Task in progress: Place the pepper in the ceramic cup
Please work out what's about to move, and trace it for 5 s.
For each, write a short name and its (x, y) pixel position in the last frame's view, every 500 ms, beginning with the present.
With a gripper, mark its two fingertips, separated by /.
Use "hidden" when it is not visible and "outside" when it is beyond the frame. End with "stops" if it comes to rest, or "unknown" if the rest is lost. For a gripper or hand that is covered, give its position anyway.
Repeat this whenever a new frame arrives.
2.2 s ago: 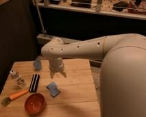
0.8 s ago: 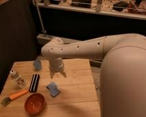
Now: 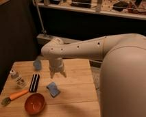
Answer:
robot's right gripper: (52, 77)/(66, 76) (51, 77)/(65, 74) (44, 79)/(56, 69) (30, 82)/(39, 70) (26, 82)/(34, 70) (16, 88)/(19, 74) (19, 89)/(17, 77) (19, 94)/(15, 82) (20, 95)/(17, 84) (19, 98)/(15, 87) (15, 101)/(10, 90)

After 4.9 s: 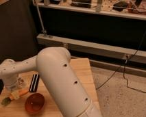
orange toy carrot-shaped pepper: (14, 97) (14, 97) (14, 97) (12, 95) (9, 92) (7, 90) (2, 74) (5, 62) (13, 58) (18, 58) (23, 58)
clear plastic bottle: (18, 79) (18, 79) (18, 79) (18, 79) (17, 79) (17, 78) (15, 77) (15, 72) (17, 62) hidden hidden
robot's right gripper: (15, 101)/(11, 90) (14, 101)/(9, 91) (14, 102)/(9, 92) (14, 102)/(10, 94) (12, 99)/(11, 98) (2, 91)/(1, 90) outside outside (11, 56)/(11, 55) (18, 56)/(18, 55) (22, 57)/(23, 56)

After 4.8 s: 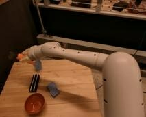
orange toy carrot-shaped pepper: (22, 58) (23, 59) (25, 58) (26, 58) (27, 58) (28, 58) (29, 58) (31, 62) stops
robot's right gripper: (22, 57)/(22, 56) (23, 57)/(24, 56) (25, 57)/(26, 56) (26, 57)/(26, 56) (27, 56)/(27, 56) (27, 59)/(28, 53) (27, 63)/(31, 50) (28, 63)/(31, 50) (28, 63)/(32, 50) (33, 61)/(37, 48) (37, 59)/(40, 46)

